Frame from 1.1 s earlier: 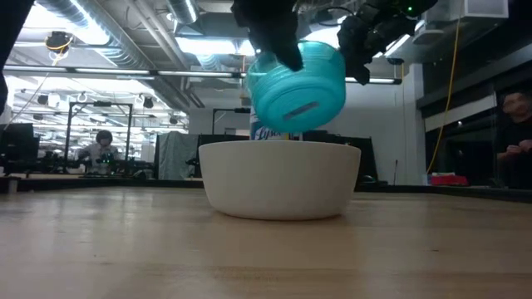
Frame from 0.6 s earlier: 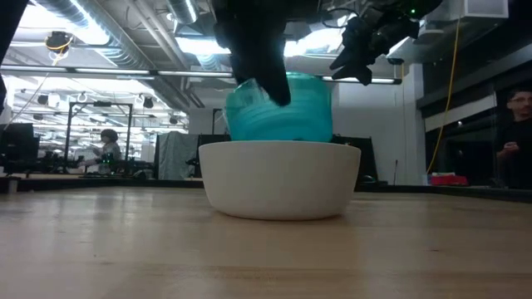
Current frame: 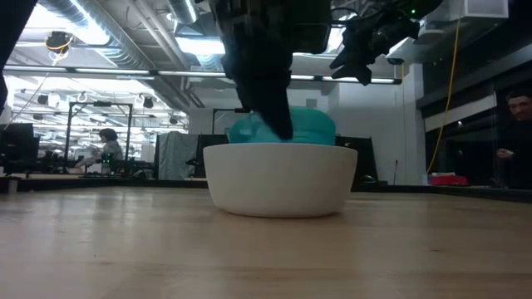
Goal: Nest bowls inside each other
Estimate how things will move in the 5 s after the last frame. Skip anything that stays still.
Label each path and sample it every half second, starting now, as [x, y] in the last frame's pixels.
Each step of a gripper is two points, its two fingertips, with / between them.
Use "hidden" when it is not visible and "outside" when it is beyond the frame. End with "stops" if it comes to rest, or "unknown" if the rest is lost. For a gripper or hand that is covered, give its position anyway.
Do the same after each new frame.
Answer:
teal translucent bowl: [282, 143] [283, 154] [283, 165] stops
robot's left gripper: [285, 135]/[285, 135] [291, 132]/[293, 124] [310, 64]/[319, 47] outside outside outside outside outside outside [134, 12]/[128, 0] [153, 79]/[151, 72]
robot's right gripper: [330, 63]/[332, 73] [330, 62]/[332, 72] [324, 26]/[323, 38] outside outside outside outside [434, 6]/[421, 24] [413, 57]/[408, 68] [410, 70]/[408, 79] [405, 82]/[404, 90]

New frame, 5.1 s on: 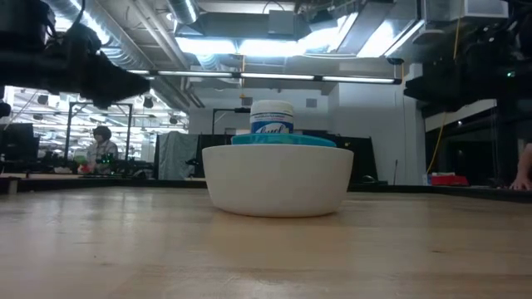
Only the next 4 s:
robot's left gripper: [152, 91]/[152, 85] [152, 90]/[150, 85] [151, 87]/[146, 80] [146, 84]/[139, 76] [147, 89]/[140, 81] [145, 122]/[140, 116] stops
robot's right gripper: [406, 81]/[404, 89] [424, 58]/[410, 76] [430, 59]/[415, 75] [421, 68]/[410, 81] stops

